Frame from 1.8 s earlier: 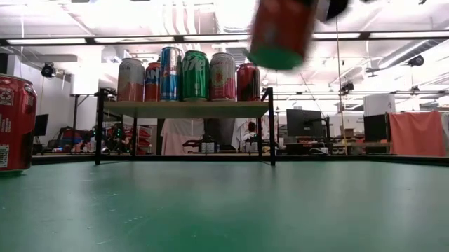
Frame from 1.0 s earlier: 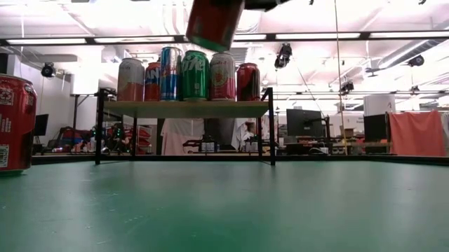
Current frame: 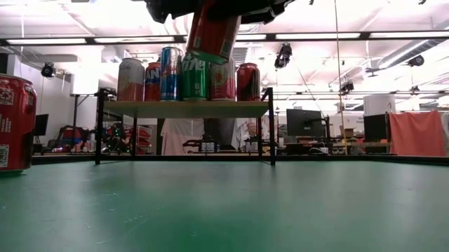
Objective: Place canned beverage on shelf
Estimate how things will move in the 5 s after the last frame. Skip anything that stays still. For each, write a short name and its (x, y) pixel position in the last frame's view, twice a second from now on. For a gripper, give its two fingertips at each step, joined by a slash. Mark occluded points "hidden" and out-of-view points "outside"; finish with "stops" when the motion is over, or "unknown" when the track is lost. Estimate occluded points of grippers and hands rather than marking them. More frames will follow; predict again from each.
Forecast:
orange Fanta can: (214, 27) (214, 30) (186, 39) (158, 48) (130, 57) (136, 62) (142, 67) (146, 71) (147, 74) stops
robot's left gripper: outside (220, 6)/outside (223, 6)/outside (169, 13)/(182, 7) (128, 44)/(143, 39) (132, 51)/(147, 46) (135, 54)/(152, 49) (140, 59)/(157, 56) (142, 64)/(159, 61) (142, 66)/(160, 64) (141, 68)/(161, 65)
robot's right gripper: (214, 11)/(218, 19) (212, 14)/(218, 24) (211, 14)/(219, 26) (225, 22)/(237, 25) (226, 23)/(238, 26) (224, 26)/(238, 30) (224, 31)/(238, 34) stops

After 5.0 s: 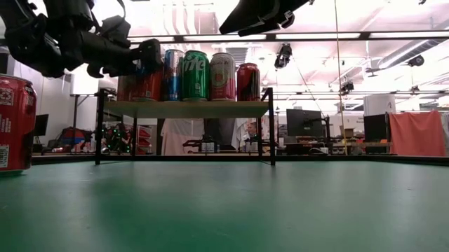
robot's left gripper: (141, 68)/(161, 65) (140, 69)/(161, 67) (138, 68)/(160, 65) (138, 68)/(160, 65) (138, 68)/(159, 65) (138, 68)/(161, 64) (133, 56)/(157, 50) (122, 33)/(144, 31) (127, 5)/(138, 4) outside outside
robot's right gripper: (224, 31)/(239, 34) (224, 31)/(239, 34) (224, 31)/(239, 34) (224, 31)/(239, 34) (224, 31)/(239, 34) (224, 31)/(239, 34) (224, 31)/(239, 34) (225, 20)/(240, 26) (235, 11)/(246, 18) (239, 11)/(244, 16) (244, 8)/(245, 11)

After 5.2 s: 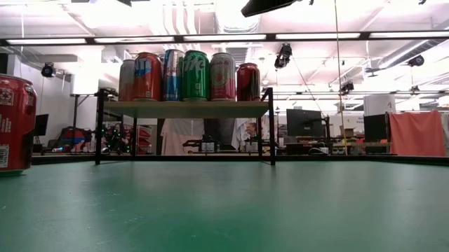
robot's left gripper: (135, 7)/(135, 7) (129, 42)/(129, 42) (136, 52)/(136, 52) (133, 57)/(133, 57) (127, 62)/(127, 62) (128, 53)/(128, 53) (127, 60)/(127, 60) (128, 59)/(128, 59) (134, 53)/(134, 53) (133, 64)/(133, 64) (129, 63)/(129, 63)

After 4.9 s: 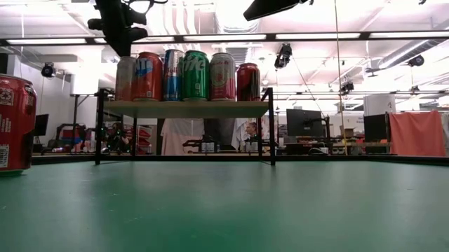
robot's left gripper: (129, 63)/(129, 63) (127, 61)/(127, 61) (136, 21)/(136, 21) (142, 45)/(142, 45) (145, 53)/(145, 53) (148, 59)/(148, 59) (151, 40)/(151, 40) (139, 4)/(139, 4) (30, 12)/(30, 12) outside outside
robot's right gripper: (248, 16)/(248, 18) (248, 15)/(248, 18) (247, 15)/(248, 18) (247, 15)/(248, 18) (247, 15)/(248, 18) (247, 15)/(248, 18) (248, 15)/(248, 18) (245, 12)/(247, 18) outside/(189, 12) (98, 19)/(118, 28) (78, 64)/(101, 68)

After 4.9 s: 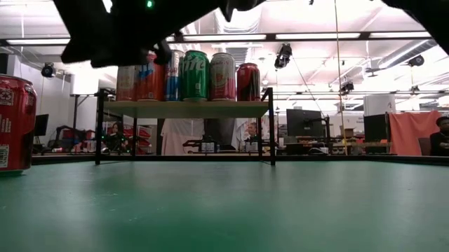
robot's right gripper: (74, 55)/(98, 60) (70, 78)/(92, 83) (50, 83)/(74, 90) (25, 79)/(50, 89) outside/(28, 112) (23, 101)/(49, 109) (13, 72)/(54, 92) (14, 76)/(59, 93) (15, 56)/(59, 76) (25, 53)/(40, 61) (121, 84)/(121, 84)

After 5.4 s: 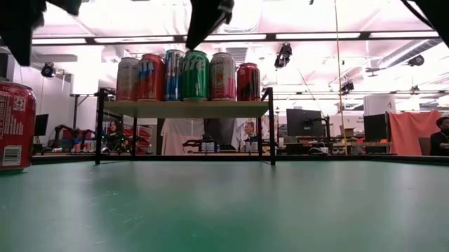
red Coca-Cola can: (9, 127) (9, 127) (10, 127) (11, 127) (11, 127) (12, 127) (47, 88) hidden (175, 13) (179, 15) (183, 18)
robot's left gripper: (22, 63)/(22, 63) (27, 75)/(28, 75) (19, 81)/(20, 83) (24, 76)/(28, 70) (18, 92)/(23, 93) (14, 114)/(19, 116) (37, 96)/(36, 92) outside outside outside outside
robot's right gripper: (193, 47)/(193, 47) (213, 18)/(213, 18) (221, 22)/(221, 22) (221, 22)/(221, 22) (221, 22)/(221, 22) (219, 22)/(219, 22) (228, 49)/(228, 49) outside outside outside/(220, 2) (192, 4)/(197, 32)

